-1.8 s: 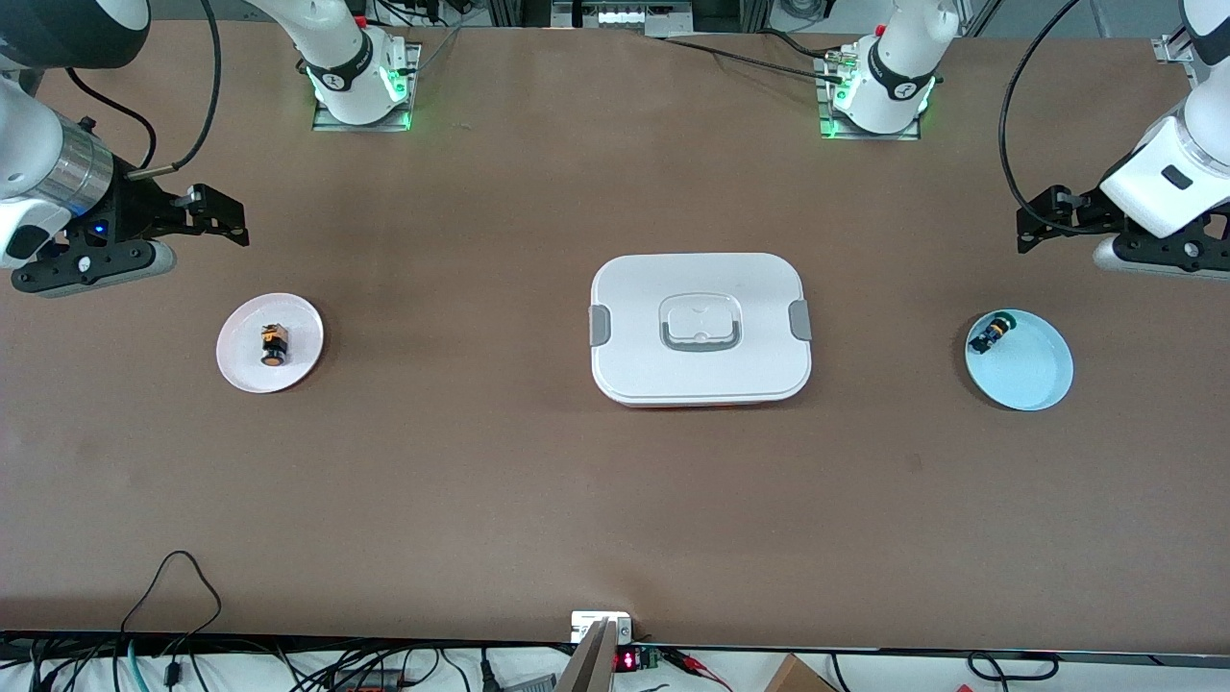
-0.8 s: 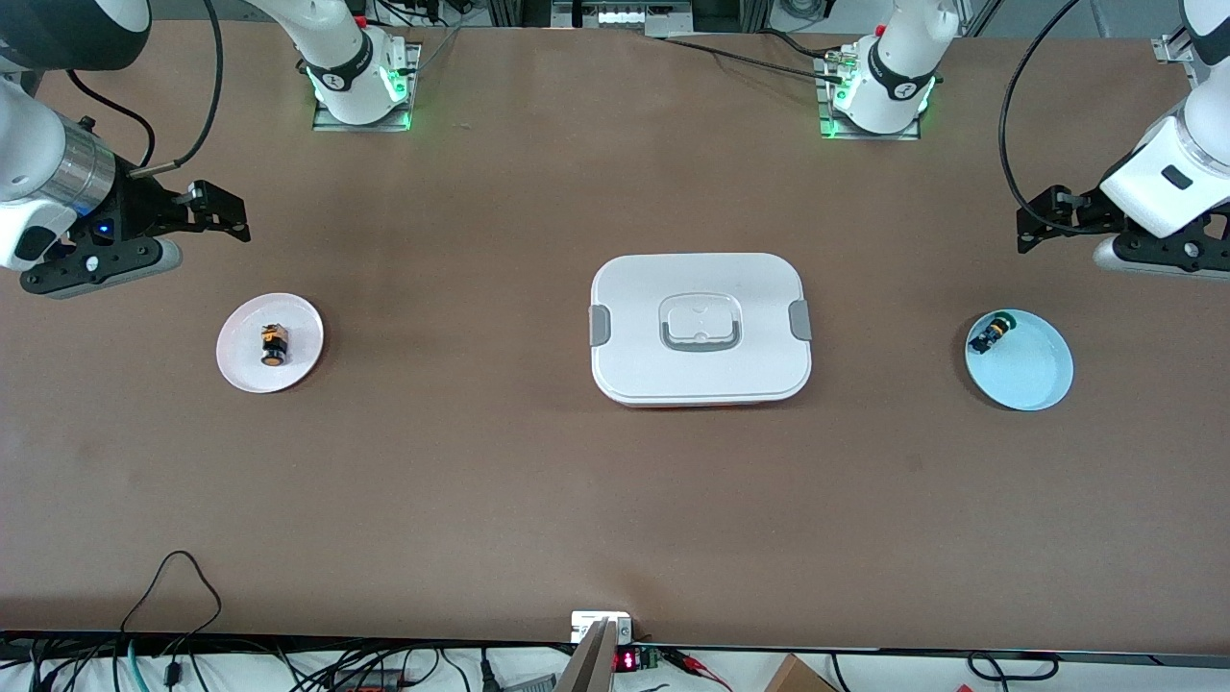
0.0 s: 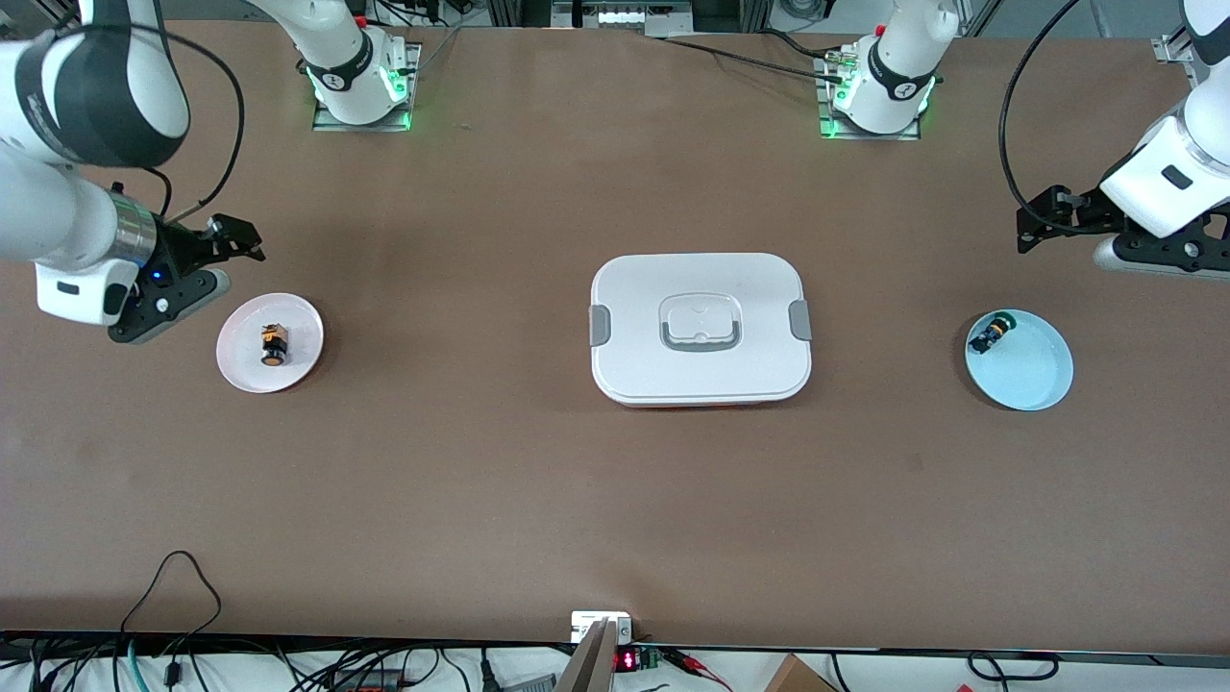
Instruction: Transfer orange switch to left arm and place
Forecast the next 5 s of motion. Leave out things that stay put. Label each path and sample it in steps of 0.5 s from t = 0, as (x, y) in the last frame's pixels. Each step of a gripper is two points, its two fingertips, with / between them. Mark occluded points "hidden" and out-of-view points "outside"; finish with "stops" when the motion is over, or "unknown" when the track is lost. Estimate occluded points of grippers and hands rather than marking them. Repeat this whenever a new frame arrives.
robot's right gripper: (200, 291)/(256, 257) (225, 324)/(257, 276) (242, 364)/(260, 314) (250, 362)/(266, 316) (247, 360)/(262, 314) (257, 365)/(270, 320) (263, 367)/(274, 322) stops

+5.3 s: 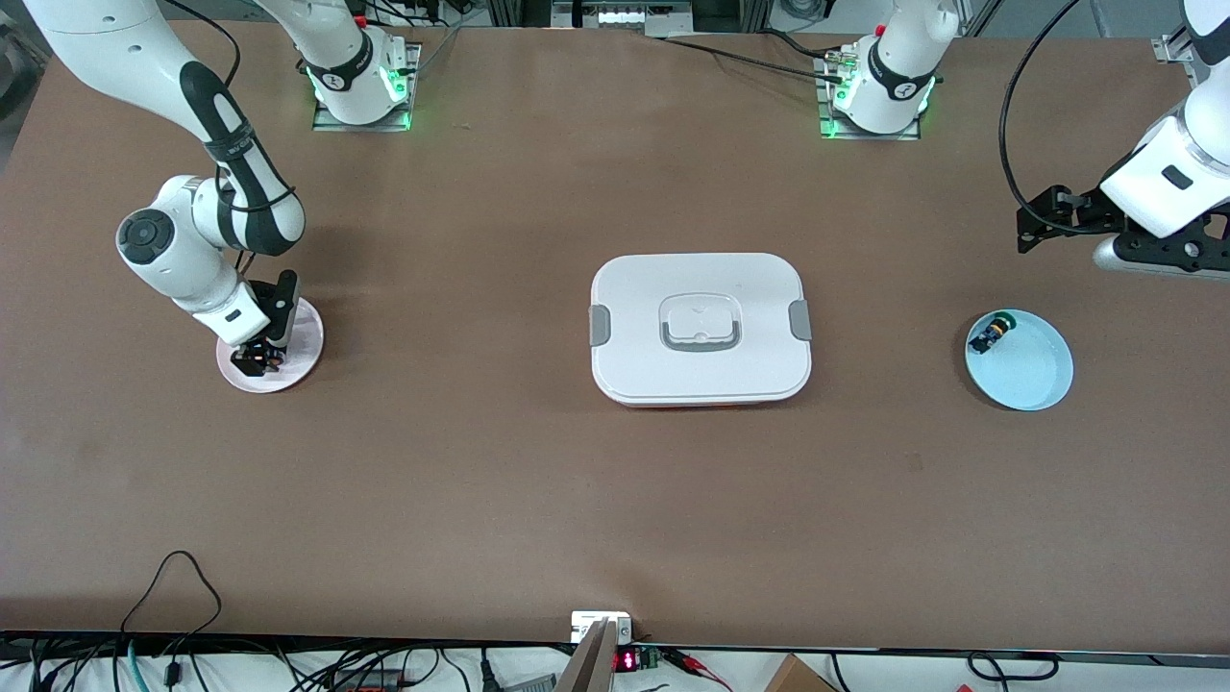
orange and black switch: (275, 344) (275, 344) (275, 344) (275, 344) hidden (379, 321) (473, 300) (607, 266) (698, 247) (732, 263) (743, 270)
robot's left gripper: (1022, 246)/(1101, 254) (1022, 246)/(1101, 254) (1022, 246)/(1101, 254) (1022, 246)/(1101, 254) (1022, 246)/(1101, 254) (1022, 246)/(1101, 254) (997, 238)/(1071, 248) (914, 179)/(958, 201) (877, 149)/(888, 181) (801, 209)/(797, 247) (784, 241)/(779, 278)
robot's right gripper: (270, 370)/(280, 325) (272, 367)/(281, 330) (273, 367)/(280, 333) (278, 368)/(284, 334) (287, 357)/(288, 319) (364, 346)/(364, 304) (483, 324)/(483, 278) (615, 288)/(613, 233) (708, 273)/(710, 214) (747, 294)/(752, 235) (754, 296)/(760, 237)

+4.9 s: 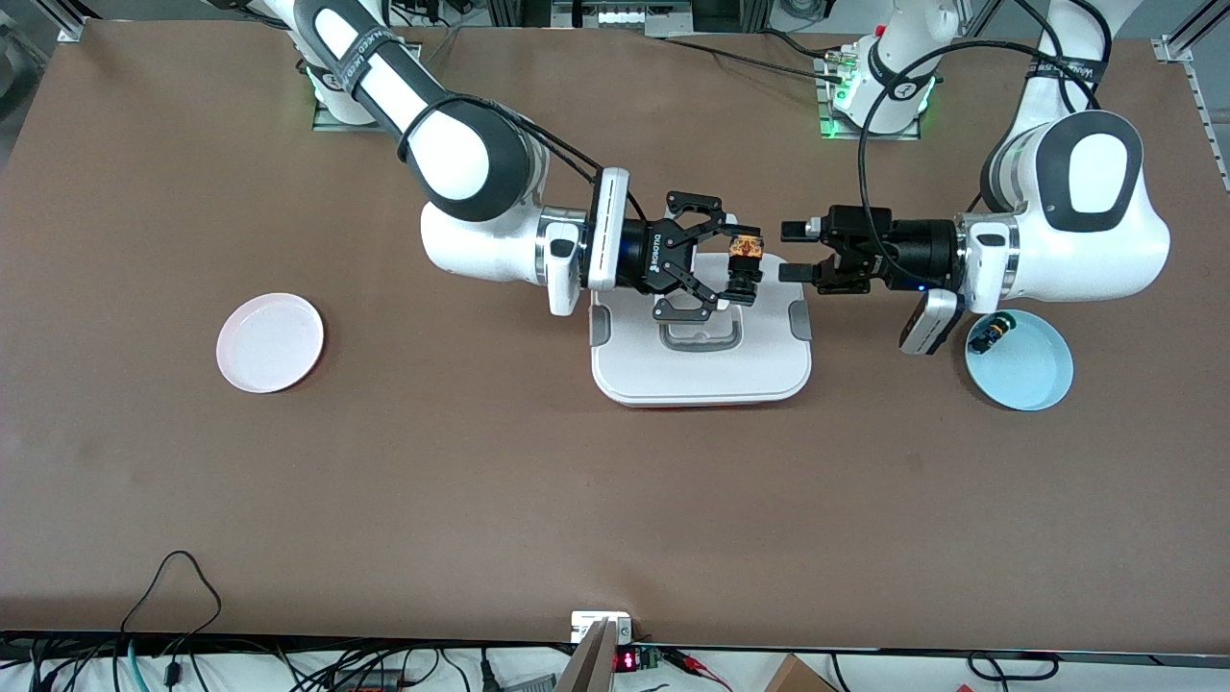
orange and black switch: (744, 269) (742, 271) (742, 273) (742, 273) (743, 274) (772, 280) (849, 284) (907, 283) hidden (1031, 364) (1035, 377)
robot's left gripper: (784, 234)/(780, 272) (758, 249)/(752, 282) (738, 259)/(736, 271) (737, 259)/(736, 271) (736, 258)/(734, 270) (756, 267)/(758, 281) (842, 266)/(853, 281) (940, 274)/(956, 290) (996, 318)/(1007, 336) (1038, 351)/(1043, 370) (1036, 366)/(1037, 385)
robot's right gripper: (754, 296)/(760, 237) (754, 297)/(760, 237) (753, 299)/(759, 240) (752, 299)/(759, 240) (740, 314)/(749, 236) (701, 343)/(711, 263) (631, 362)/(632, 281) (505, 339)/(493, 259) (331, 334)/(341, 255) (246, 330)/(262, 258) (176, 305)/(224, 246)

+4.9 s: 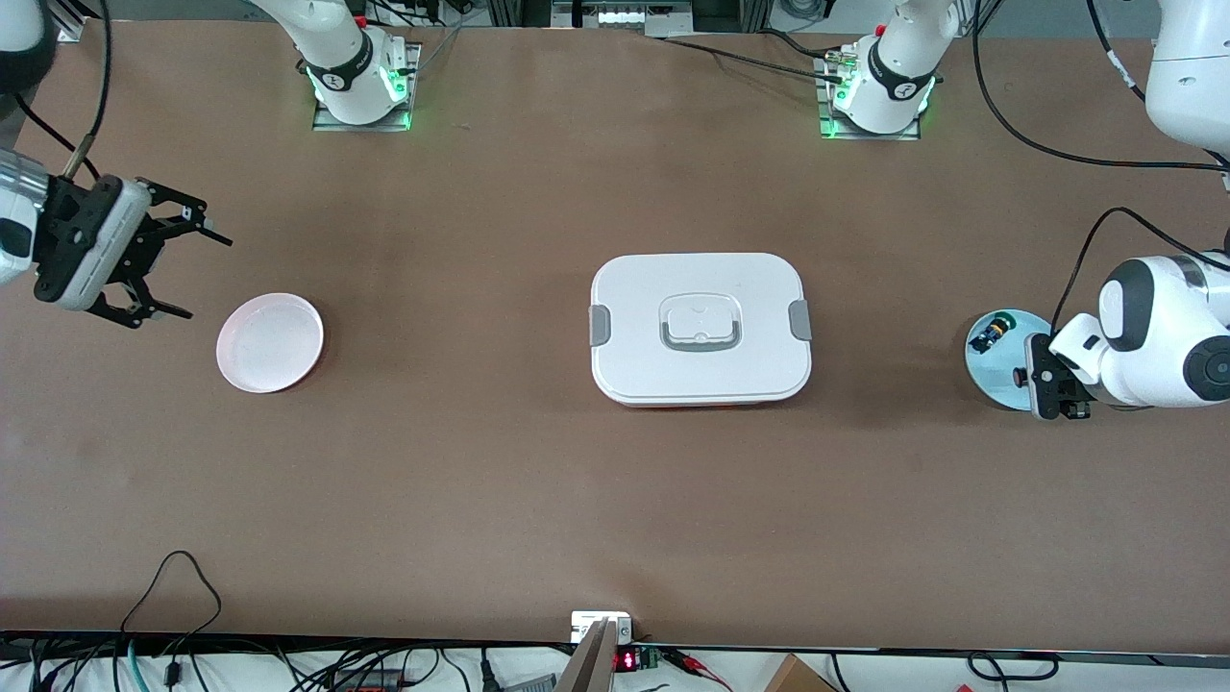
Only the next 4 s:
robot's left gripper: (1037, 365)/(1040, 383) (1031, 366)/(1032, 384) (1026, 369)/(1027, 387) (1022, 356)/(1018, 398) (1025, 335)/(1019, 387) (1044, 302)/(1051, 359) (1047, 271)/(1097, 317) (1038, 262)/(1117, 268) (1044, 255)/(1119, 259)
robot's right gripper: (189, 312)/(226, 247) (159, 286)/(229, 251) (151, 270)/(224, 250) stops

